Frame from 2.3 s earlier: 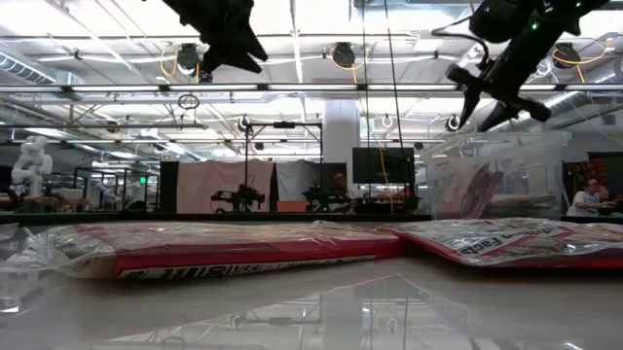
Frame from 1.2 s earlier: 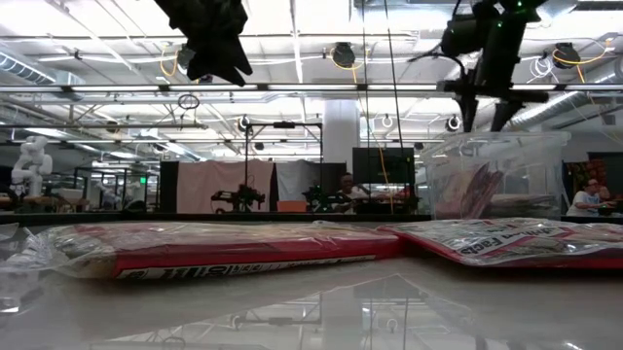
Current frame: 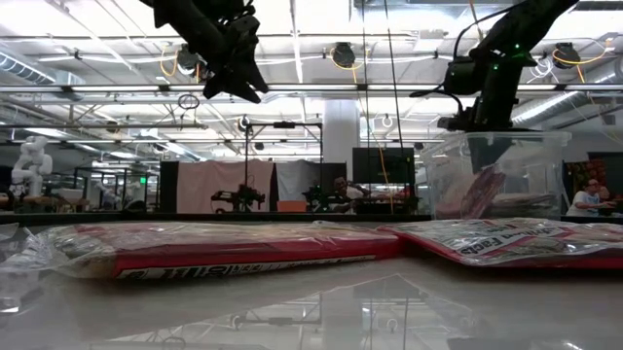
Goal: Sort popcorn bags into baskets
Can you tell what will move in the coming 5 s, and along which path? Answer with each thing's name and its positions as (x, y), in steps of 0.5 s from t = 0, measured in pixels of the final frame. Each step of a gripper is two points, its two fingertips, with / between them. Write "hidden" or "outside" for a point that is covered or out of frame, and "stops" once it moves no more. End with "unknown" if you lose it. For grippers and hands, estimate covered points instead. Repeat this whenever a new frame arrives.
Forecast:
red popcorn bag: (465, 194) (465, 189) (471, 176) (471, 175) (467, 184) (462, 195) (462, 195) (477, 185) (493, 175) (509, 164) (513, 167)
robot's left gripper: (260, 101)/(266, 92) (260, 101)/(266, 92) (260, 101)/(266, 91) (260, 101)/(267, 91) (261, 100)/(268, 90) (262, 99)/(269, 88) (262, 99)/(269, 89) (262, 99)/(269, 89) (269, 93)/(275, 82) stops
robot's right gripper: (473, 178)/(478, 179) (470, 161)/(470, 161) (485, 138)/(485, 138) (487, 146)/(487, 146) (453, 143)/(469, 148) (458, 174)/(477, 178) (461, 183)/(472, 185) (462, 154)/(464, 154) (490, 134)/(492, 134) (501, 144)/(505, 144) (499, 145)/(510, 144)

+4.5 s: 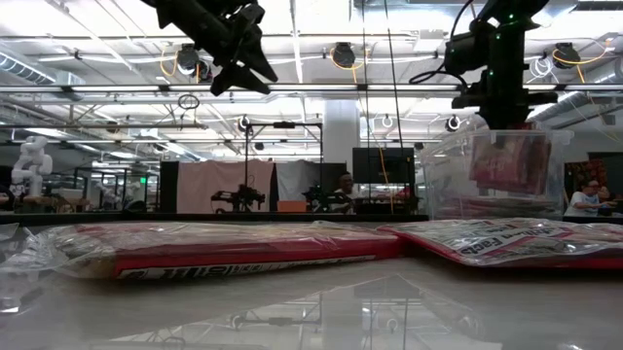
red popcorn bag: (510, 163) (513, 168) (517, 172) (498, 186) (498, 187) (497, 189) (494, 191) (484, 193) (474, 195) (465, 196) (465, 196)
robot's right gripper: (501, 144)/(505, 144) (499, 145)/(510, 144) (487, 130)/(500, 129) (487, 120)/(496, 119) (480, 149)/(484, 149) (474, 164)/(475, 164) (501, 181)/(502, 181) (490, 168)/(490, 168) (496, 172)/(496, 172) (476, 179)/(476, 179) (461, 166)/(467, 167)

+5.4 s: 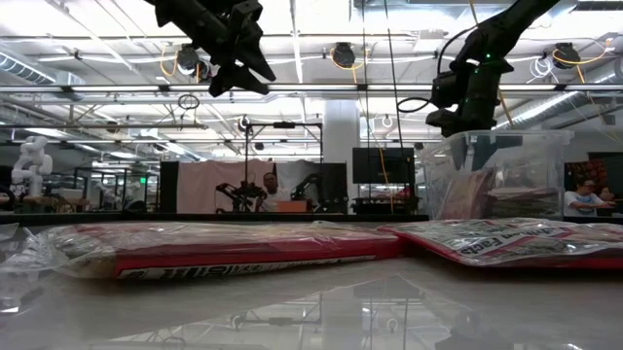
red popcorn bag: (465, 196) (465, 196) (470, 174) (481, 145) (503, 151) (506, 166) (505, 175) (502, 189) stops
robot's left gripper: (267, 92)/(274, 80) (267, 93)/(273, 80) (268, 92)/(274, 80) (269, 91)/(275, 79) (275, 86)/(280, 73) (275, 86)/(280, 73) (275, 86)/(280, 73) (275, 85)/(280, 73) (274, 86)/(280, 74) (274, 86)/(280, 74) (239, 108)/(247, 96)
robot's right gripper: (458, 167)/(473, 171) (455, 169)/(470, 173) (458, 170)/(459, 170) (486, 126)/(487, 126) (502, 134)/(504, 134) (501, 136)/(510, 135) (493, 122)/(504, 121) (479, 134)/(488, 135) (477, 177)/(478, 177) (489, 177)/(489, 177) (444, 125)/(444, 125)

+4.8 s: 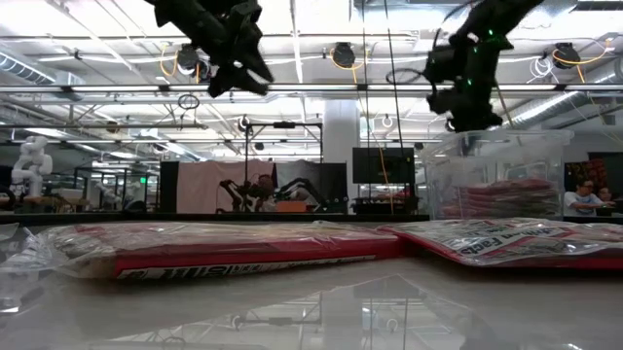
red popcorn bag: (219, 249) (219, 249) (219, 249) (219, 249) (246, 246) (273, 243) (299, 237) (325, 220) (352, 204) (345, 183) (350, 228)
red popcorn bag: (511, 242) (511, 242) (511, 242) (511, 242) (516, 242) (520, 243) stops
robot's left gripper: (267, 93)/(273, 81) (207, 100)/(213, 84) (162, 93)/(165, 61) (80, 191)/(35, 110) (84, 268)/(47, 231) (152, 254)/(152, 252) (163, 201)/(158, 183) (199, 255)/(196, 251) (255, 224)/(255, 224) (291, 119)/(291, 119) (293, 113)/(295, 111)
robot's right gripper: (461, 155)/(461, 155) (424, 87)/(424, 87) (414, 64)/(414, 64) (431, 41)/(431, 41) (452, 14)/(452, 14) (447, 14)/(447, 14) (465, 27)/(465, 27) (461, 14)/(461, 14) (449, 10)/(449, 10) (439, 44)/(439, 44) (423, 33)/(428, 53)

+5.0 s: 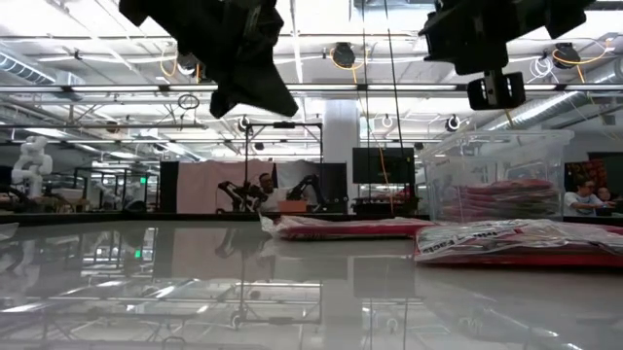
red popcorn bag: (350, 228) (350, 228) (375, 226) (382, 214) (377, 194) (379, 186) (380, 186) (383, 165) (386, 139) (364, 62) (358, 30)
robot's left gripper: (293, 113)/(295, 111) (275, 203)/(272, 203) (292, 236)/(289, 238) (301, 204)/(301, 204) (309, 152)/(309, 152) (313, 144)/(313, 144) (314, 144)/(314, 144) (317, 141)/(317, 141) (297, 109)/(298, 103) (273, 54)/(277, 45) (282, 12)/outside
robot's right gripper: (423, 33)/(428, 53) (415, 20)/(420, 41) (407, 24)/(413, 44) (407, 48)/(415, 67) (421, 99)/(433, 113) (393, 72)/(398, 87) (374, 120)/(372, 145) (392, 160)/(386, 173) (399, 113)/(398, 118) (378, 45)/(379, 46) (368, 20)/(369, 22)

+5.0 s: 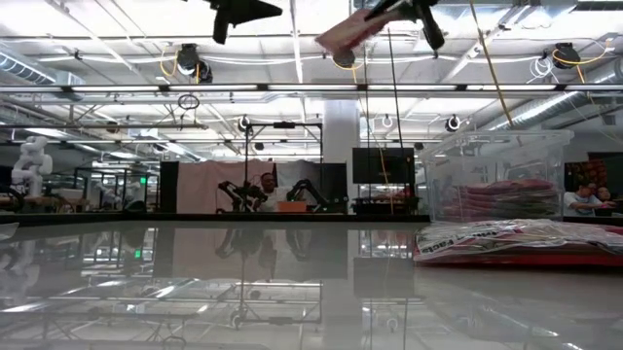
red popcorn bag: (358, 30) (346, 0) hidden hidden hidden hidden (309, 8) (312, 10) (316, 12) (319, 20) (322, 32)
robot's left gripper: (282, 12)/outside (303, 9)/outside outside outside outside (273, 12)/(273, 9) (270, 2)/outside (277, 10)/(277, 5) (282, 2)/outside (283, 3)/outside (287, 25)/(288, 17)
robot's right gripper: (368, 20)/(369, 22) outside outside outside outside outside outside/(340, 16) (342, 6)/(342, 9) (335, 3)/(336, 15) (335, 18)/(335, 36) (336, 28)/(336, 30)

